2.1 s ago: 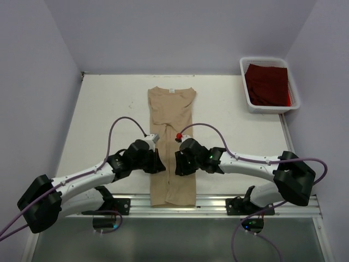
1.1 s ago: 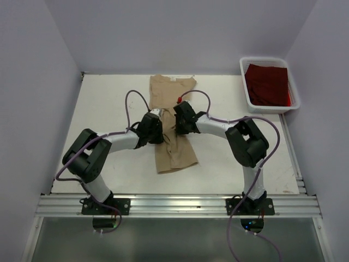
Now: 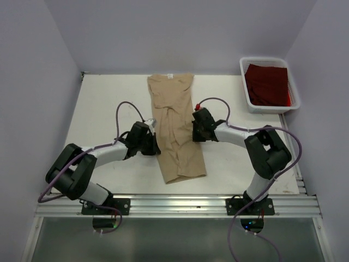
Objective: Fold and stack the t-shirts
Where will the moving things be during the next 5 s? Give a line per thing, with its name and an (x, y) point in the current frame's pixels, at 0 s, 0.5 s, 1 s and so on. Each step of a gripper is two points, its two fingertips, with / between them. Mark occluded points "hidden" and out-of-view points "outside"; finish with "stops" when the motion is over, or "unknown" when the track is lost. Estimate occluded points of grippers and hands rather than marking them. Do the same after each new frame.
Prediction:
tan t-shirt: (176, 128) (175, 128) (175, 128) (175, 128) (175, 128) (174, 135) (173, 136) (172, 130) (171, 123) (171, 120) (170, 115)
robot's left gripper: (160, 152)/(160, 152) (161, 154)/(165, 154) (157, 179)/(165, 178) (161, 181)/(169, 180) (168, 181)/(169, 181) (163, 189)/(164, 189) (160, 190)/(160, 190) (157, 178)/(157, 178) (153, 149)/(153, 149) (154, 136)/(155, 136) (153, 120)/(153, 120)
robot's right gripper: (194, 139)/(194, 139) (193, 144)/(200, 143) (201, 164)/(208, 164) (200, 172)/(205, 173) (203, 175)/(204, 175) (204, 179)/(204, 179) (203, 184)/(203, 184) (197, 169)/(197, 169) (193, 150)/(193, 150) (189, 134)/(189, 134) (188, 117)/(188, 117)

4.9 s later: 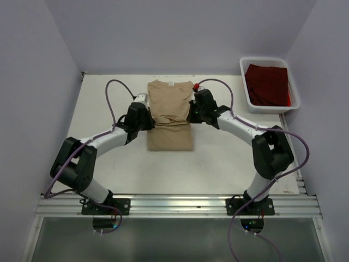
tan t-shirt: (170, 116) (170, 114) (170, 114) (172, 117) (177, 125) (177, 128) (177, 129) (178, 135) (179, 141) (179, 143) (177, 136)
robot's left gripper: (154, 122)/(154, 122) (137, 110)/(152, 106) (141, 127)/(156, 124) (148, 135)/(160, 134) (158, 150)/(170, 151) (157, 155)/(168, 155) (159, 155)/(170, 155) (160, 157)/(168, 157) (161, 170)/(161, 170) (157, 164)/(157, 164) (155, 134)/(156, 134)
robot's right gripper: (188, 119)/(188, 119) (187, 108)/(200, 109) (186, 118)/(186, 118) (184, 132)/(184, 132) (190, 144)/(190, 144) (191, 147)/(199, 147) (198, 159)/(206, 160) (197, 156)/(198, 156) (204, 163)/(204, 163) (205, 162)/(206, 162) (198, 139)/(199, 139)

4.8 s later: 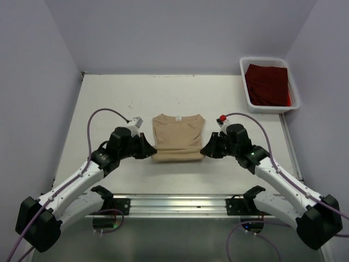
tan t-shirt: (178, 138) (175, 131) (176, 127) (181, 123) (185, 119) (185, 117) (185, 121) (184, 132) (184, 144) (186, 163) (184, 166)
robot's left gripper: (155, 150)/(155, 150) (154, 122)/(155, 122) (159, 117)/(160, 117) (162, 110)/(163, 110) (174, 99)/(177, 98) (168, 94)/(178, 92) (170, 110)/(170, 110) (170, 121)/(170, 121) (171, 153)/(171, 153) (173, 181)/(173, 181) (181, 172)/(181, 172)
robot's right gripper: (202, 151)/(202, 151) (193, 123)/(194, 123) (194, 122)/(195, 122) (199, 118)/(200, 118) (204, 120)/(204, 120) (202, 104)/(218, 109) (193, 120)/(193, 120) (187, 127)/(187, 127) (190, 153)/(190, 153) (197, 172)/(197, 172) (194, 171)/(194, 171)

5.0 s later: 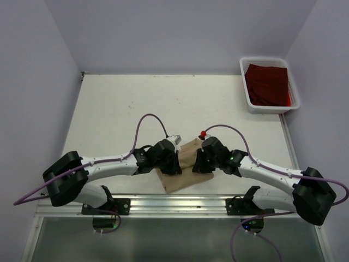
tan t-shirt: (184, 166) (182, 166) (179, 165) (176, 164) (175, 164) (170, 164) (169, 164) (170, 164) (172, 164) stops
robot's left gripper: (181, 172)/(181, 172) (181, 175)/(181, 175) (182, 168)/(182, 168) (173, 134)/(173, 134) (178, 129)/(178, 129) (159, 147)/(159, 147) (140, 142)/(140, 142) (162, 148)/(162, 148) (159, 169)/(159, 169) stops
robot's right gripper: (193, 170)/(193, 170) (189, 176)/(189, 176) (183, 176)/(183, 176) (183, 175)/(183, 175) (184, 176)/(184, 176) (180, 175)/(180, 175) (180, 175)/(180, 175) (178, 174)/(178, 174) (181, 173)/(181, 173) (178, 156)/(178, 156) (186, 137)/(186, 137)

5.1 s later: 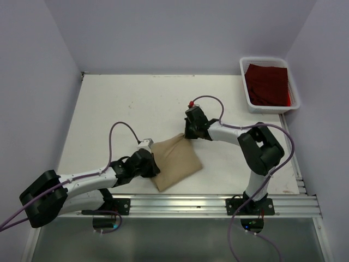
tan t-shirt: (174, 162) (170, 164) (168, 164) (168, 164) (160, 151) (148, 134) (136, 117) (102, 94) (100, 84) (98, 87) (97, 87)
robot's left gripper: (159, 171)/(159, 171) (154, 166)/(155, 166) (140, 174)/(151, 172) (143, 177)/(154, 174) (154, 171)/(154, 170) (139, 143)/(139, 143) (119, 125)/(119, 124) (96, 107)/(96, 107) (95, 93)/(95, 93) (95, 97)/(95, 97) (91, 95)/(91, 94)
robot's right gripper: (186, 135)/(186, 135) (201, 123)/(206, 123) (198, 154)/(208, 153) (194, 157)/(203, 156) (197, 155)/(201, 155) (199, 154)/(202, 154) (201, 157)/(203, 157) (205, 160)/(206, 160) (207, 158)/(208, 158) stops

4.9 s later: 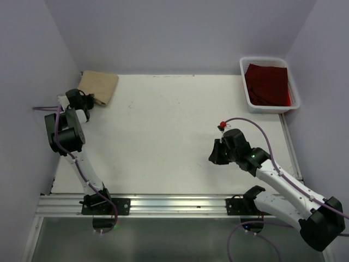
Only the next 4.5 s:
robot's left gripper: (92, 96)/(92, 96) (90, 91)/(90, 91) (92, 100)/(91, 85) (134, 73)/(142, 67) (195, 107)/(204, 120) (204, 134)/(204, 142) (209, 140)/(205, 140) (212, 144)/(208, 141) (197, 116)/(213, 124) (150, 122)/(169, 124)
robot's right gripper: (209, 159)/(210, 158) (210, 159)/(211, 159) (209, 159)/(211, 159) (208, 157)/(217, 156) (212, 143)/(231, 142) (216, 134)/(235, 135) (214, 129)/(233, 128) (218, 128)/(238, 128) (225, 120)/(247, 122) (226, 119)/(248, 122)

